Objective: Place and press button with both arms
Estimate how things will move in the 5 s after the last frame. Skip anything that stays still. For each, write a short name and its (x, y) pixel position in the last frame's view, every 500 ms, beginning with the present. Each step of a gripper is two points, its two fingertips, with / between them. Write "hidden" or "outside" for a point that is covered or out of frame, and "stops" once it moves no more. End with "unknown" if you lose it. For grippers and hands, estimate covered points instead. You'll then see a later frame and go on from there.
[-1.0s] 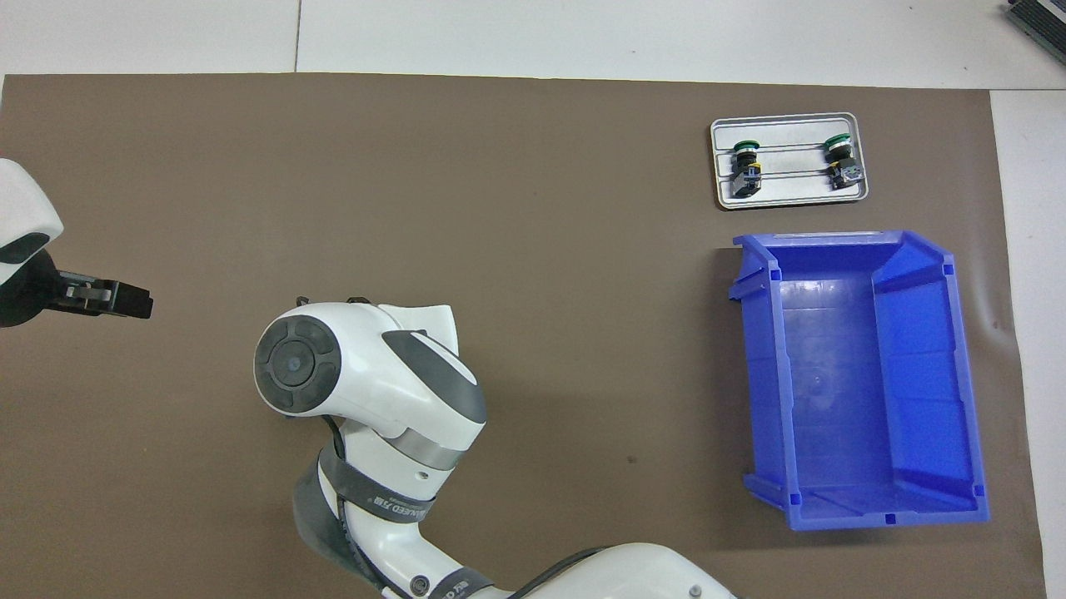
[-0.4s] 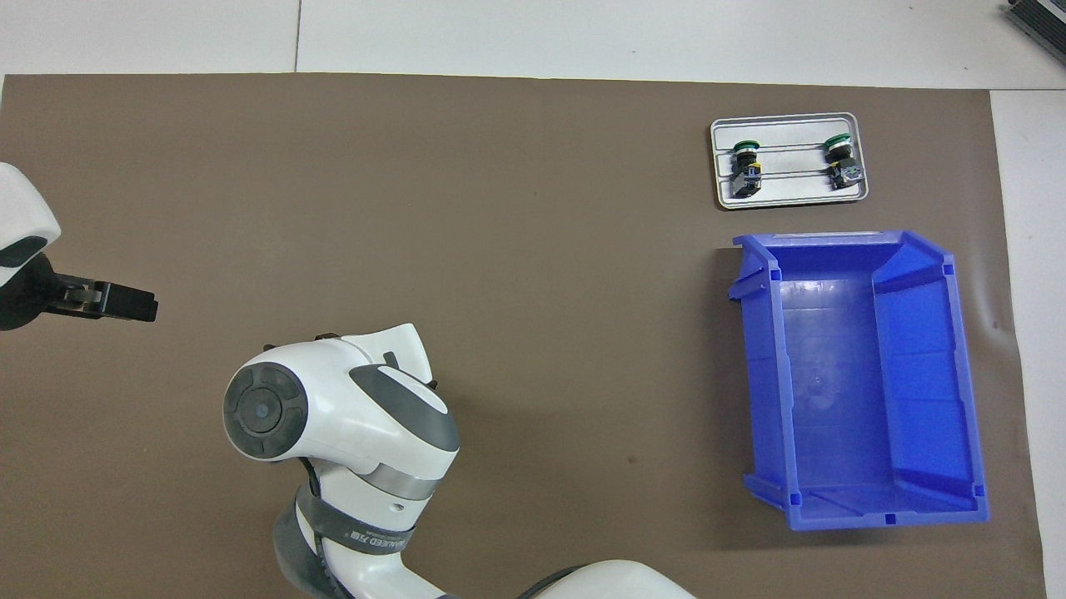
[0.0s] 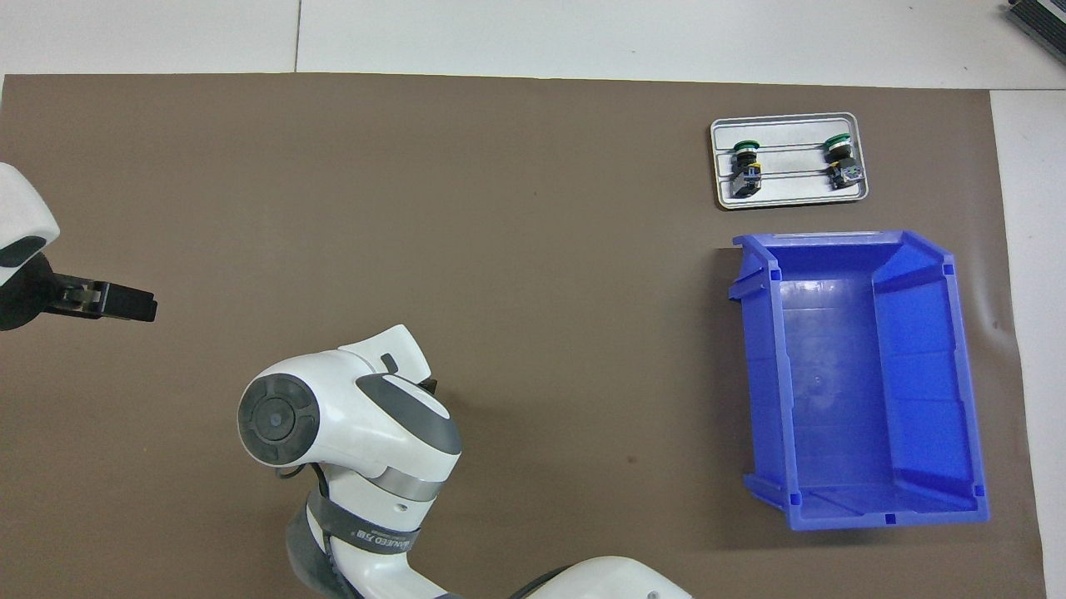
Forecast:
green push button: hidden hidden hidden hidden hidden hidden (686, 260) (780, 246) (838, 247) (829, 270) (828, 278)
robot's left gripper: (152, 312)/(68, 303) (151, 308)/(65, 307) (157, 310)/(71, 308) (162, 326)/(78, 324) (154, 326)/(69, 325) stops
robot's right gripper: (417, 379)/(360, 363) (423, 387)/(366, 378) (415, 394)/(364, 387) (403, 388)/(376, 384) (460, 331)/(431, 322) (588, 297)/(559, 280) (751, 256)/(721, 238) (858, 237)/(827, 226) (854, 250)/(827, 239) (846, 272)/(819, 264) (843, 278)/(817, 271)

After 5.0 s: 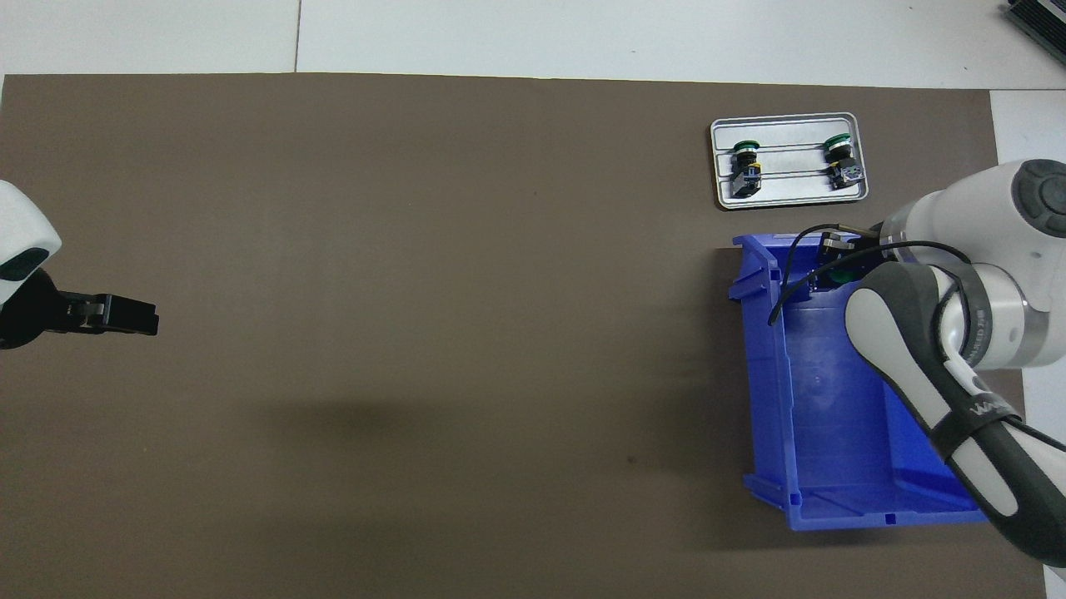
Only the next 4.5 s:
robot's right gripper: (843, 278)/(818, 271) (857, 272)/(806, 259) (895, 267)/(827, 259) (916, 241)/(833, 240) (925, 244)/(833, 247) (938, 257)/(845, 258) (940, 257)/(847, 257) (968, 271)/(874, 268) (976, 277)/(885, 274) (965, 281)/(875, 279)

